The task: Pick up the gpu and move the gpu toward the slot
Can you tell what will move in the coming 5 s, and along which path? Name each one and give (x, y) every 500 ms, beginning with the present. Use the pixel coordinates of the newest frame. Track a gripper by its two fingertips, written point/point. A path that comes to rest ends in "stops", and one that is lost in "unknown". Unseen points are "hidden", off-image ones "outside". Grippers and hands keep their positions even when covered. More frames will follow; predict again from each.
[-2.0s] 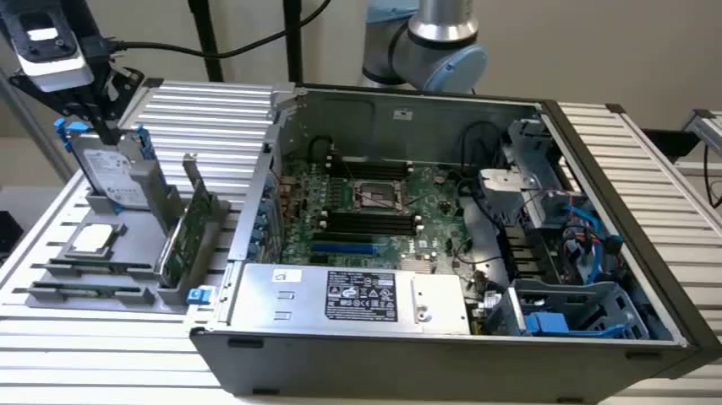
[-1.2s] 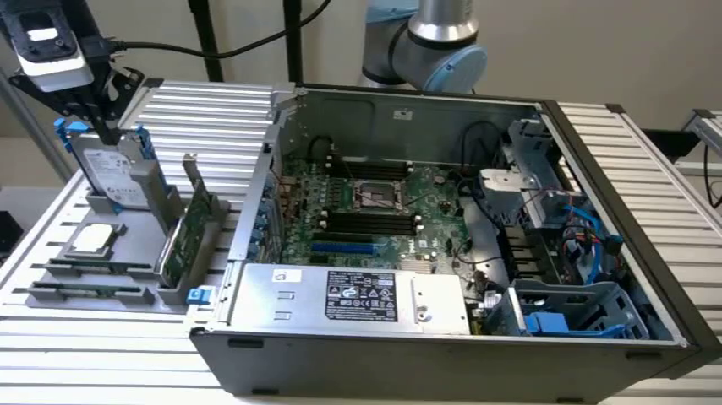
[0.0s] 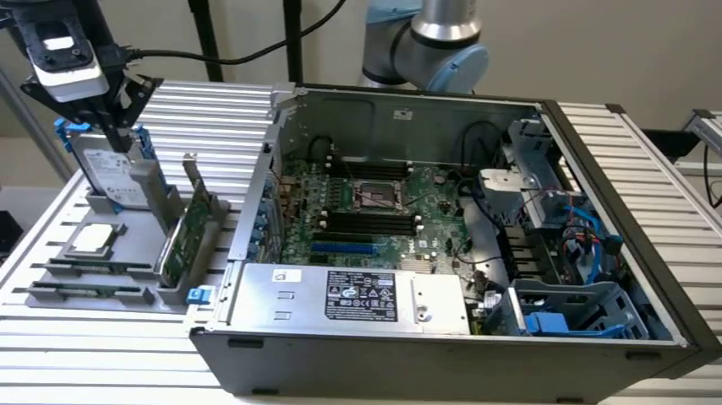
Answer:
black two-finger gripper: (120, 151)/(126, 150) (123, 161)/(131, 160) (130, 172)/(138, 171) (143, 182)/(151, 181) (146, 186)/(157, 184) (143, 186)/(160, 183) (140, 188)/(166, 185) (138, 191)/(170, 188) (141, 197)/(172, 194) (143, 202)/(175, 198) (147, 207)/(178, 203)

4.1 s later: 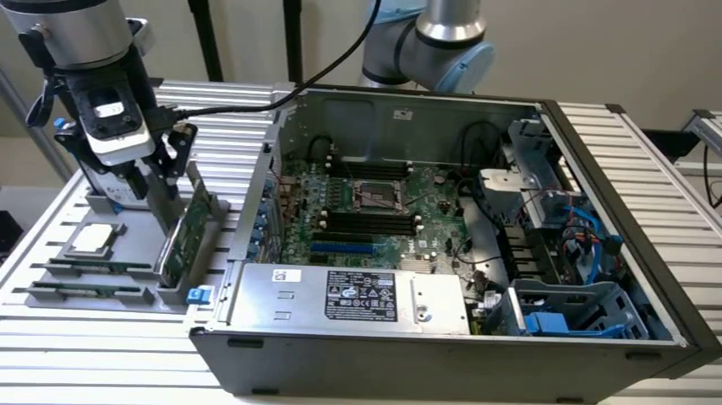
black two-finger gripper: (141, 198)/(173, 195) (144, 203)/(175, 199) (147, 208)/(178, 204) (150, 212)/(181, 209) (153, 217)/(184, 214) (156, 221)/(186, 218) (158, 225)/(188, 222) (160, 228)/(190, 225) stops

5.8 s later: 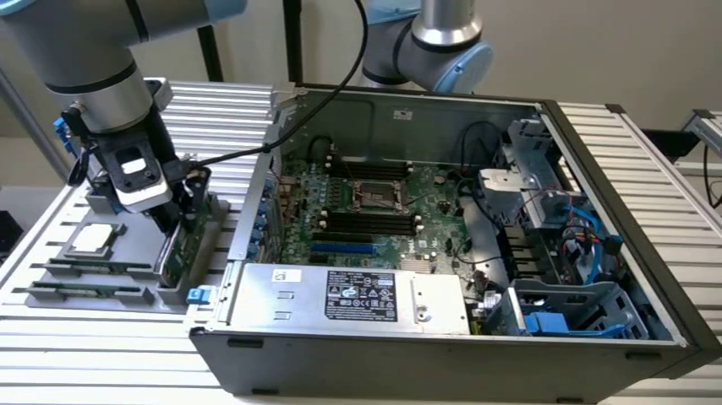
green graphics card: (186, 234) (186, 234) (186, 234) (186, 234) (186, 234) (185, 234) (184, 233) (183, 232) (180, 226) (177, 220) (173, 213)
black two-finger gripper: (166, 232)/(192, 230) (169, 233)/(190, 231) (171, 234)/(188, 232) (171, 234)/(188, 232) (171, 234)/(187, 232) (171, 233)/(187, 231) (170, 232)/(186, 230) (169, 231)/(185, 229) (167, 225)/(183, 223) (164, 218)/(180, 215) (161, 210)/(177, 208)

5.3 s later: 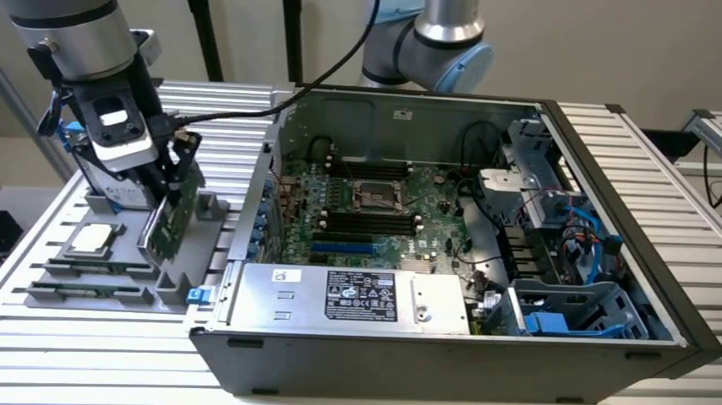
green graphics card: (171, 209) (174, 200) (176, 190) (178, 181) (185, 168) (194, 155) (206, 143) (223, 136) (241, 130) (261, 132) (280, 132)
black two-finger gripper: (159, 206)/(175, 204) (161, 194)/(177, 191) (163, 181)/(180, 179) (165, 169)/(182, 167) (172, 155)/(190, 153) (182, 141)/(200, 138) (194, 127)/(213, 124) (211, 118)/(230, 116) (230, 110)/(249, 109) (253, 110)/(272, 110) (274, 112)/(294, 112)

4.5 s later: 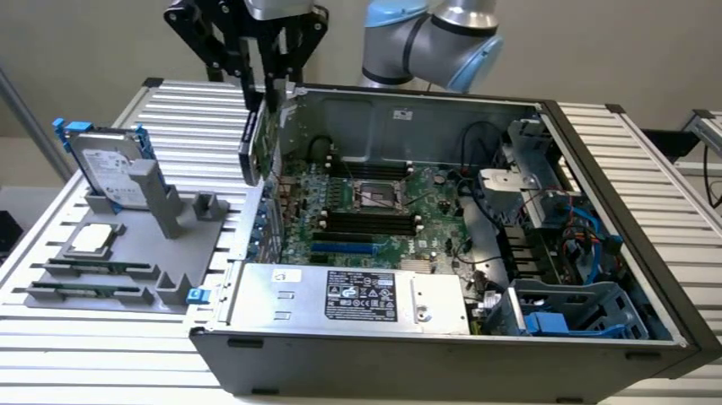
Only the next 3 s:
green graphics card: (261, 132) (280, 132) (302, 135) (325, 139) (345, 144) (364, 148) (384, 152)
black two-finger gripper: (253, 110)/(272, 110) (274, 112)/(294, 112) (296, 115)/(317, 115) (318, 118)/(338, 119) (338, 123)/(358, 124) (357, 127)/(377, 129) (376, 132)/(397, 134)

